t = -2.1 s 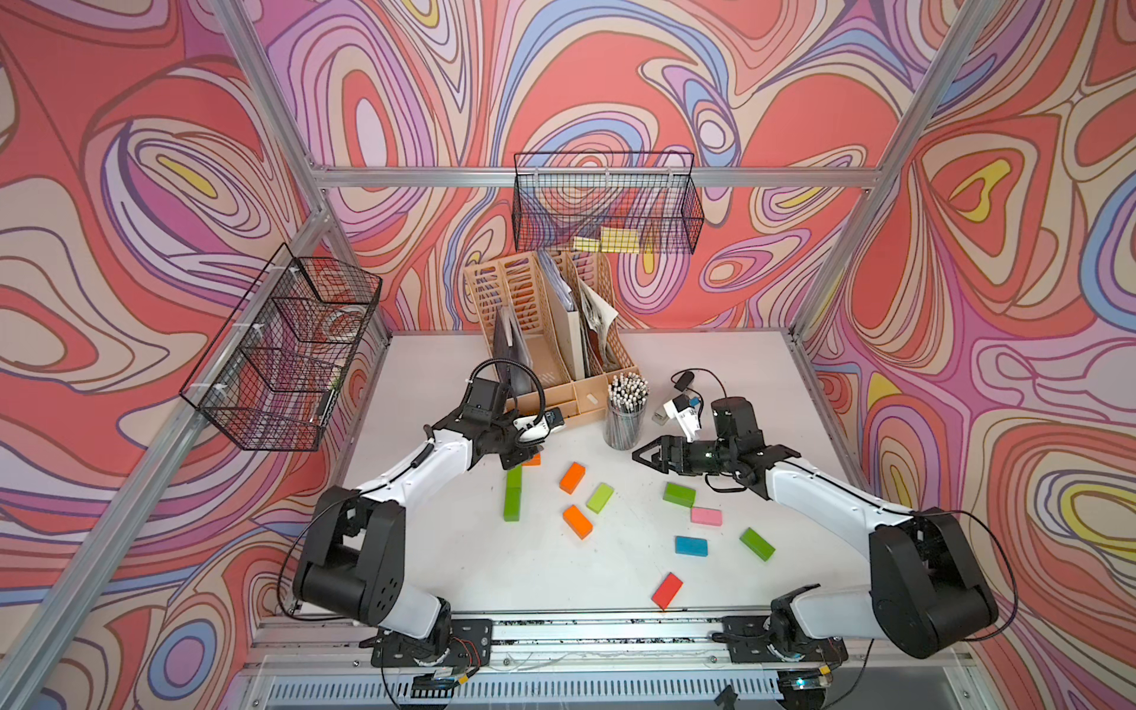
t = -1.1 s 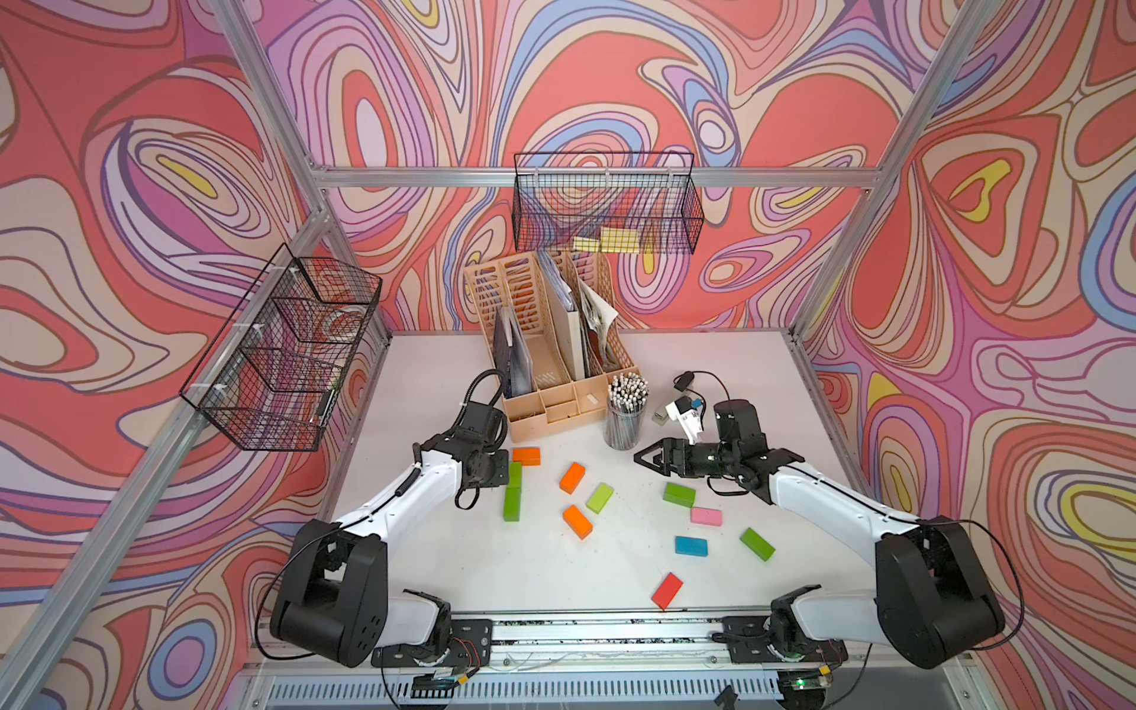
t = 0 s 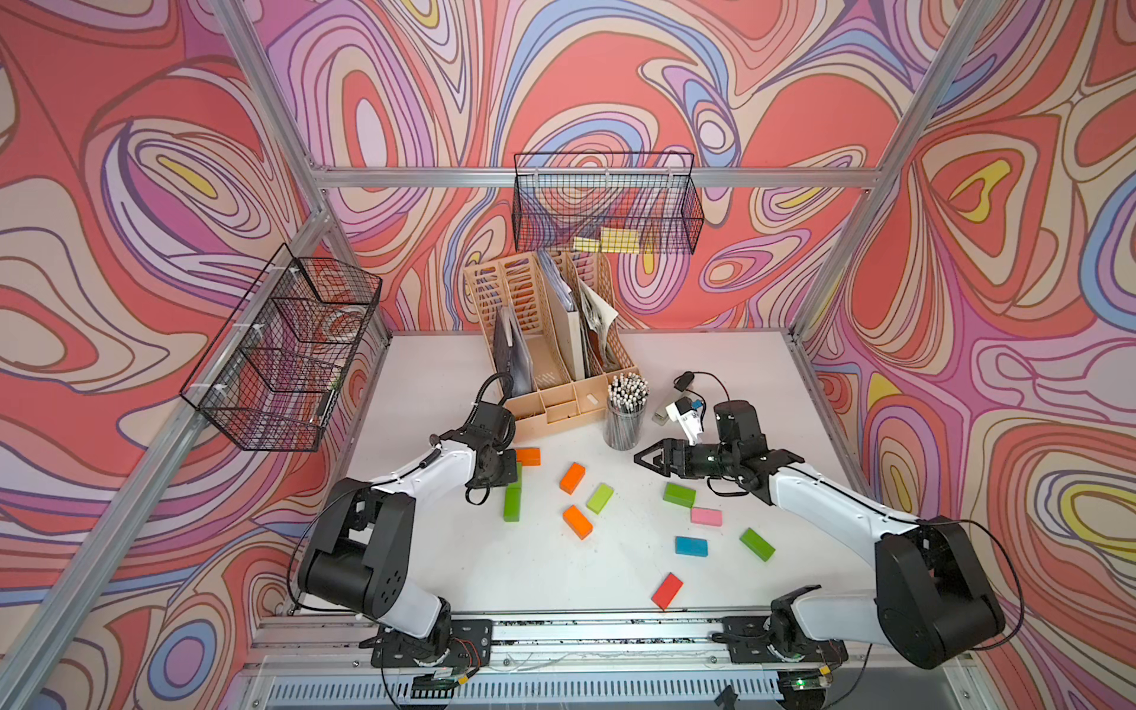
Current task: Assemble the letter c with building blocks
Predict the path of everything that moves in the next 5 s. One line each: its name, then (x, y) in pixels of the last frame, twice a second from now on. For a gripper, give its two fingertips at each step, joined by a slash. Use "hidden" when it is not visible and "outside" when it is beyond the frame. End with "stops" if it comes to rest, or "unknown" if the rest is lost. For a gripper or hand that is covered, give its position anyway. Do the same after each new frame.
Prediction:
robot's left gripper: (500, 476)/(505, 475) (504, 474)/(509, 473) (498, 474)/(504, 473) (490, 504)/(498, 502) (496, 506)/(503, 504) (500, 503)/(507, 502) (500, 500)/(508, 499) (487, 497)/(500, 494) (515, 491)/(542, 496) (567, 494)/(593, 511) (570, 505)/(596, 525)

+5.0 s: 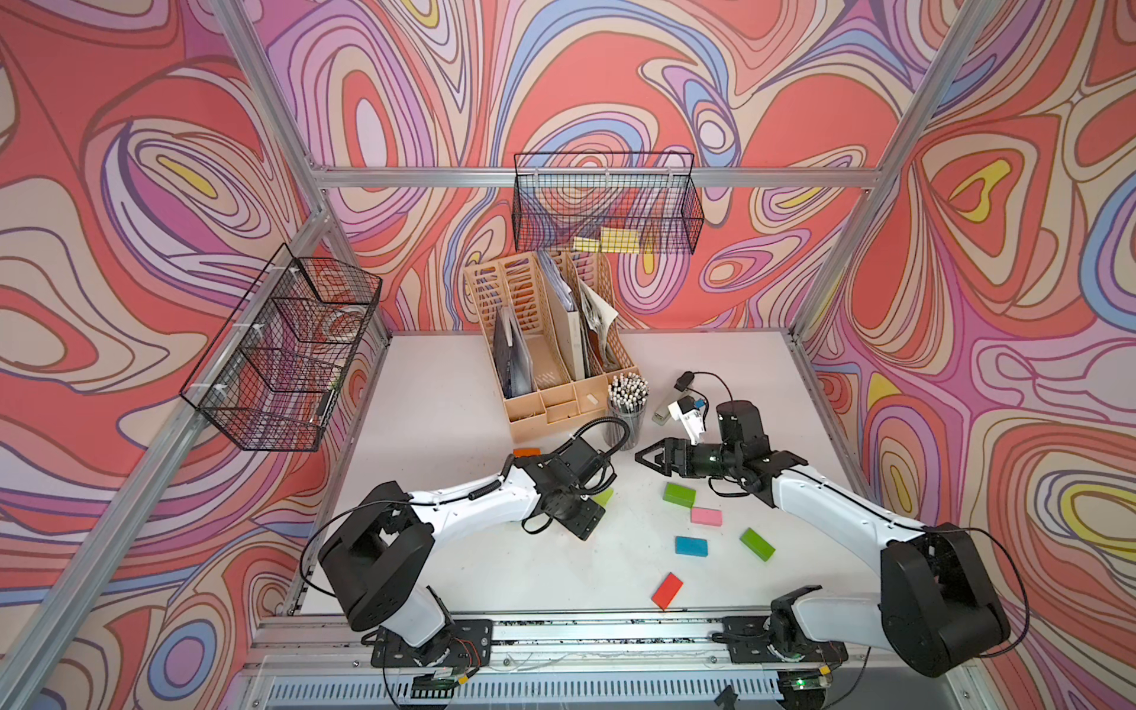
robot's left gripper: (570, 505)/(596, 525) (568, 510)/(594, 531) (562, 511)/(585, 528) (540, 533)/(569, 538) (518, 544)/(548, 544) (506, 547)/(536, 545) (511, 540)/(540, 538) (510, 535)/(539, 534) (509, 532)/(538, 530) stops

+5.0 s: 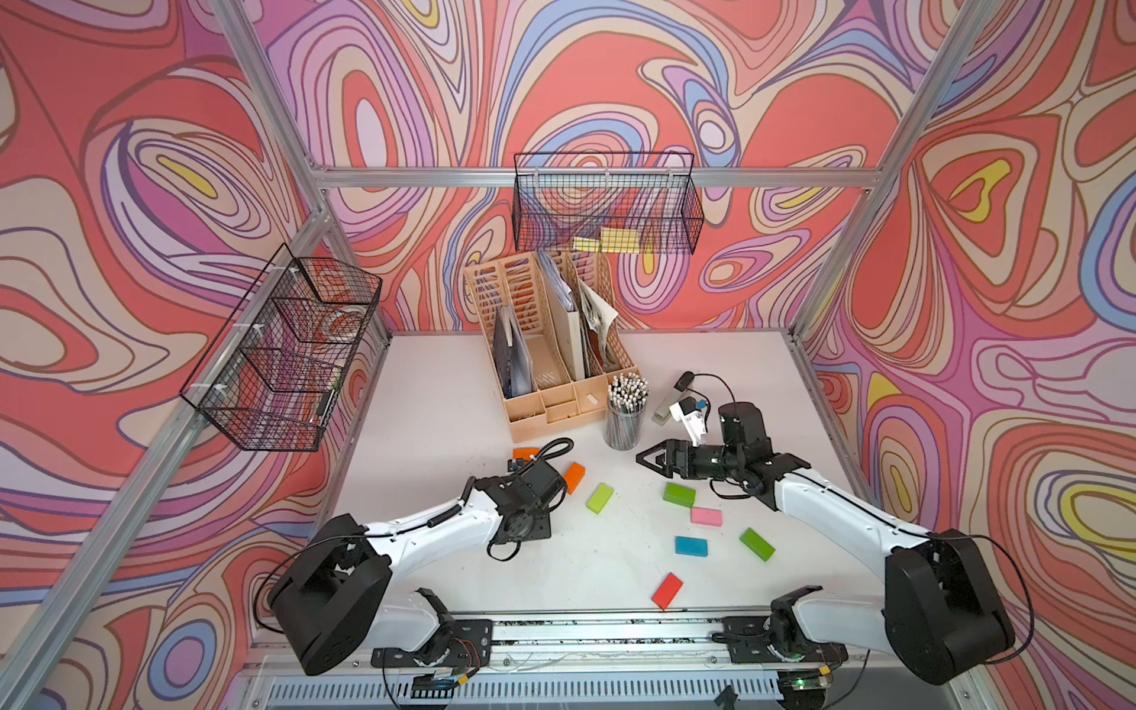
robot's left gripper: (512, 528)/(541, 524) (508, 529)/(538, 525) (508, 530)/(537, 525) (508, 528)/(536, 524) (507, 528)/(538, 523) (503, 517)/(538, 513) (530, 469)/(563, 477) (566, 455)/(592, 466) (567, 468)/(586, 477) (570, 474)/(581, 480) (561, 463)/(572, 470)

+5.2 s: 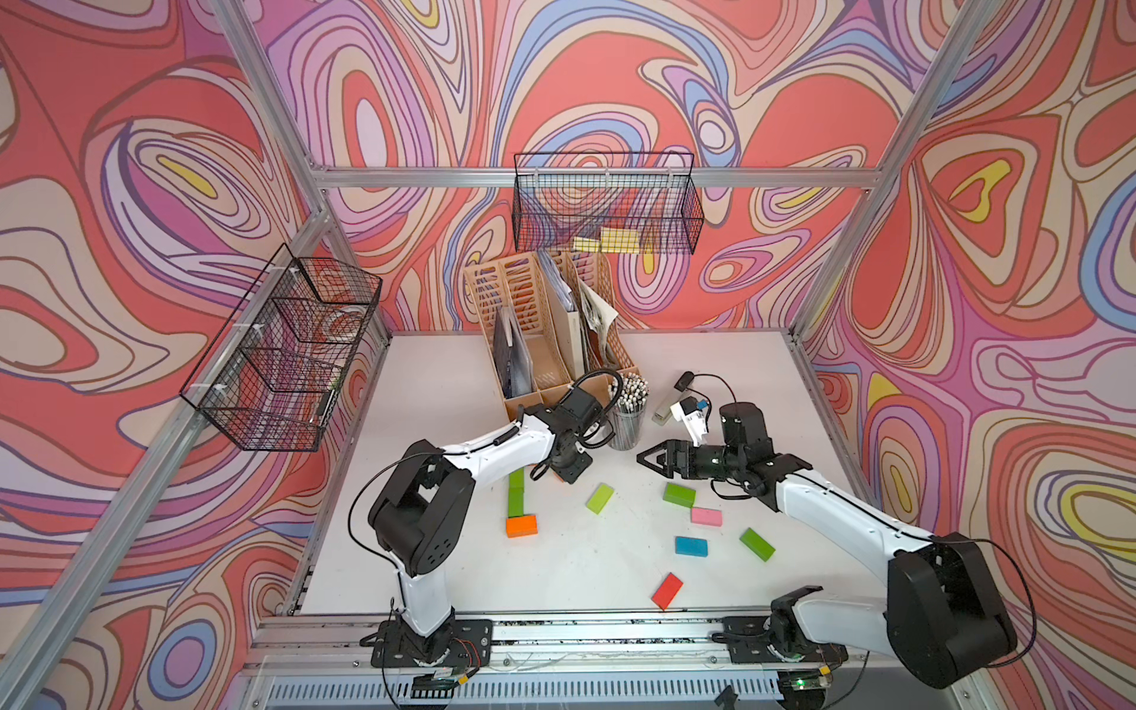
robot's left gripper: (565, 461)/(575, 470) (567, 454)/(571, 466) (567, 454)/(568, 466) (563, 449)/(564, 461) (559, 450)/(559, 462) (559, 436)/(560, 475) (551, 421)/(574, 455) (550, 439)/(585, 455) (544, 444)/(579, 453) stops

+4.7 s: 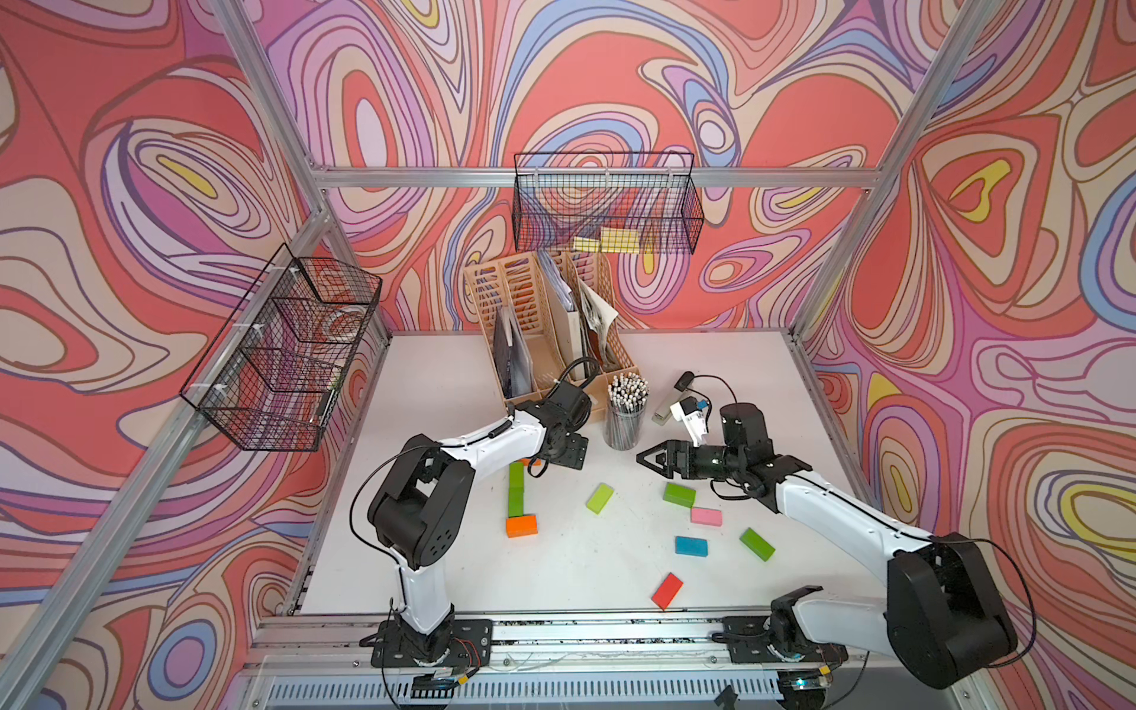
cup of pencils: (625, 412) (625, 412) (625, 412) (616, 406) (598, 413) (599, 427) (605, 433) stops
robot's left gripper: (542, 449)/(577, 457) (546, 446)/(577, 452) (540, 438)/(578, 443) (488, 476)/(525, 470) (475, 494)/(512, 483) (478, 490)/(515, 479) stops
robot's right gripper: (637, 458)/(655, 460) (637, 459)/(655, 460) (639, 459)/(660, 461) (596, 441)/(619, 438) (566, 448)/(587, 433) (568, 449)/(591, 433) (588, 439)/(619, 412) (609, 456)/(618, 415) (608, 451)/(610, 412) (608, 452)/(609, 414) (608, 458)/(610, 425)

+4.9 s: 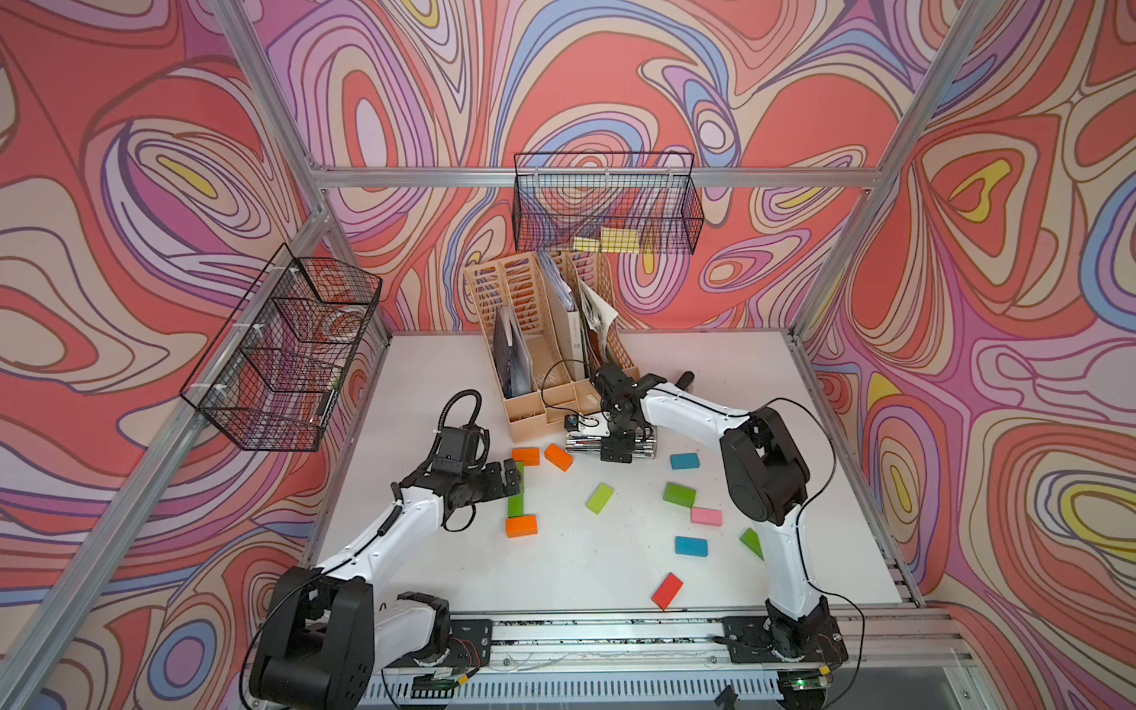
cup of pencils: (611, 438) (621, 433) (638, 417) (665, 397) (700, 393) (716, 395) (722, 400) (725, 404) (726, 406) hidden hidden
robot's right gripper: (609, 460)/(610, 424) (614, 454)/(621, 425) (621, 432)/(640, 409) (652, 395)/(683, 384) (685, 386)/(719, 385) (699, 390)/(733, 393) (699, 388)/(740, 391) (705, 387)/(748, 392) (716, 383)/(761, 389) (722, 359)/(769, 367) (679, 365)/(715, 361)

